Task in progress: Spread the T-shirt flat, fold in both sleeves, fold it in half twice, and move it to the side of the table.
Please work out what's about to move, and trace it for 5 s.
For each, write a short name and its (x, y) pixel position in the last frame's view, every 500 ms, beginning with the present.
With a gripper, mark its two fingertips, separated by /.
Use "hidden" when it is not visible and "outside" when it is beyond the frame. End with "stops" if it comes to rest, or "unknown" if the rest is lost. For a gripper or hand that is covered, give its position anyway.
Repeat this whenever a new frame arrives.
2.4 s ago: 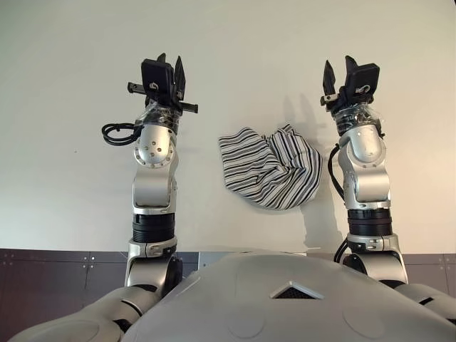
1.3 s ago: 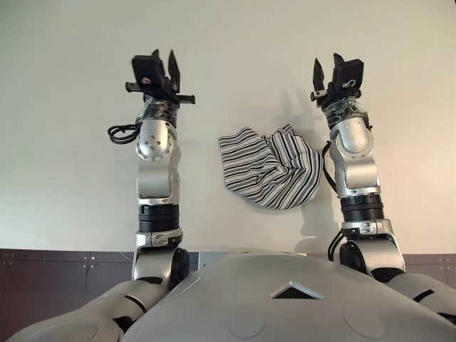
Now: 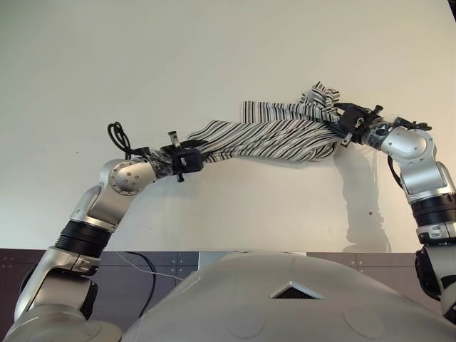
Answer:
striped T-shirt: (276, 132) (267, 138) (258, 144) (249, 150) (249, 150) (249, 151) (278, 129) (307, 107) stops
left gripper: (209, 141)/(213, 151) (198, 121)/(204, 132) (187, 102)/(194, 113) (176, 82)/(185, 93) (237, 116)/(242, 128) (242, 152)/(244, 163) (232, 147)/(234, 158) (224, 132)/(228, 144) (221, 139)/(225, 150) (223, 143)/(226, 154) (225, 142)/(229, 152)
right gripper: (323, 122)/(333, 105) (308, 135)/(315, 116) (294, 148)/(298, 128) (279, 162)/(281, 140) (280, 142)/(281, 124) (257, 110)/(261, 92) (299, 98)/(305, 83) (342, 70)/(353, 56) (331, 172)/(338, 151) (332, 171)/(338, 153) (331, 183)/(333, 177)

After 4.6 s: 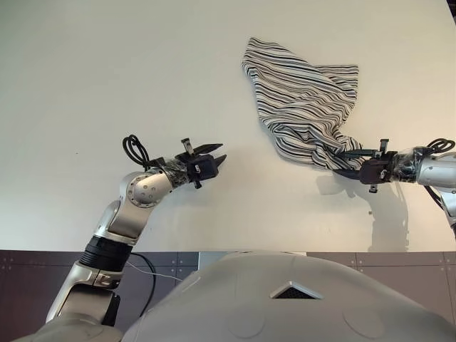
striped T-shirt: (303, 107) (306, 109) (315, 105) (319, 116) (318, 116) (317, 117) (315, 117) (315, 113) (320, 104) (316, 108) (308, 123)
left gripper: (223, 144)/(227, 155) (226, 142)/(229, 152) (209, 130)/(215, 140) (217, 127)/(222, 138) (219, 129)/(224, 140) (221, 131)/(226, 142) (223, 132)/(228, 143) (229, 127)/(234, 138) (247, 112)/(253, 124) (260, 113)/(265, 126) (270, 125)/(273, 138)
right gripper: (332, 170)/(338, 154) (331, 186)/(332, 182) (376, 50)/(378, 45) (374, 109)/(375, 104) (367, 119)/(368, 110) (359, 128)/(361, 115) (353, 129)/(355, 114) (354, 105)/(355, 97) (361, 112)/(362, 105) (352, 130)/(354, 123) (332, 155)/(334, 148)

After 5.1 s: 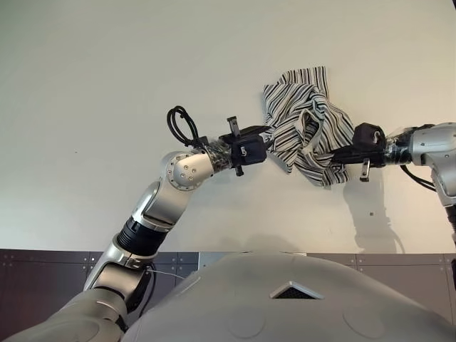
striped T-shirt: (306, 125) (289, 132) (271, 157) (265, 149) (259, 140) (259, 140) (258, 138) (255, 118) (259, 57) (263, 18) (262, 7)
left gripper: (271, 127)/(274, 140) (259, 132)/(262, 146) (255, 156)/(257, 169) (247, 169)/(250, 181) (229, 148)/(232, 160) (236, 162)/(238, 173) (228, 150)/(229, 157) (202, 70)/(205, 74) outside outside outside
right gripper: (328, 160)/(330, 153) (311, 153)/(311, 145) (298, 172)/(297, 165) (297, 166)/(296, 159) (300, 168)/(300, 160) (300, 166)/(300, 159) (298, 167)/(298, 159) (323, 111)/(325, 99) outside outside outside

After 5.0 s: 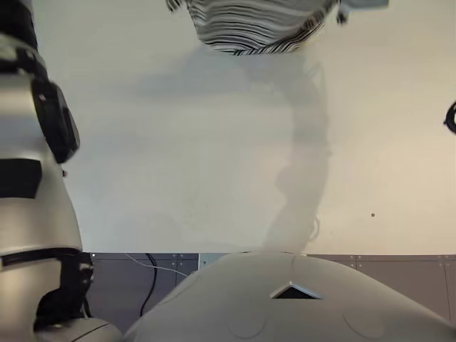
striped T-shirt: (262, 7) (284, 113) (281, 150) (278, 158) (270, 171) (261, 182) (261, 181) (261, 181) (258, 179) (252, 172) (251, 174)
left gripper: outside (209, 146)/(209, 151) (205, 206)/(204, 211) (203, 164)/(205, 178) (194, 177)/(194, 187) (200, 103)/(205, 116) (222, 98)/(225, 110) (243, 93)/(245, 104) (231, 91)/(232, 101) (211, 84)/(214, 93) (184, 74)/(189, 84)
right gripper: outside (373, 149)/(373, 142) (358, 204)/(358, 197) (358, 179)/(357, 166) (327, 180)/(328, 171) (346, 118)/(349, 106) (337, 104)/(340, 92) (328, 90)/(331, 78) (327, 100)/(330, 89) (316, 132)/(318, 113) (341, 215)/(340, 205)

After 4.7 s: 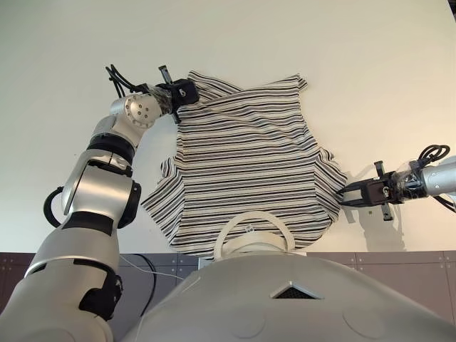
striped T-shirt: (246, 173) (254, 175) (253, 174) (253, 174) (254, 174) (254, 174) (255, 172) (256, 175) (262, 175) (275, 157) (263, 153)
left gripper: (195, 84)/(199, 93) (176, 67)/(183, 78) (253, 57)/(259, 70) (259, 110)/(262, 122) (265, 163)/(266, 174) (264, 189)/(264, 199) (259, 196)/(258, 207) (255, 191)/(255, 201) (256, 162)/(257, 174) (257, 97)/(261, 109) (225, 99)/(230, 109)
right gripper: (338, 203)/(337, 192) (343, 224)/(341, 213) (334, 131)/(336, 118) (326, 115)/(329, 102) (318, 99)/(323, 87) (318, 72)/(325, 62) (324, 38)/(334, 29) (315, 87)/(322, 78) (302, 158)/(303, 148) (313, 113)/(314, 102) (319, 106)/(321, 94)

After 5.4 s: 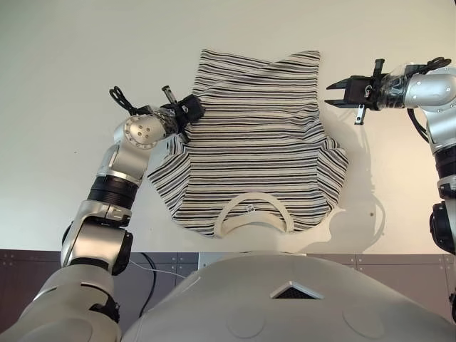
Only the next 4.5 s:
striped T-shirt: (254, 150) (252, 154) (254, 157) (254, 158) (254, 159) (258, 160) (265, 162) (266, 162) (264, 161) (277, 146)
left gripper: (199, 100)/(205, 109) (211, 114)/(216, 124) (230, 125)/(234, 135) (232, 137)/(236, 147) (234, 150)/(237, 160) (235, 155)/(237, 165) (236, 156)/(238, 166) (233, 154)/(235, 163) (229, 157)/(232, 166) (210, 156)/(213, 166)
right gripper: (324, 101)/(326, 88) (333, 141)/(334, 129) (346, 187)/(346, 177) (339, 189)/(341, 173) (332, 192)/(336, 169) (337, 193)/(341, 170) (349, 195)/(354, 173) (328, 158)/(334, 135) (304, 122)/(311, 99) (314, 73)/(326, 49)

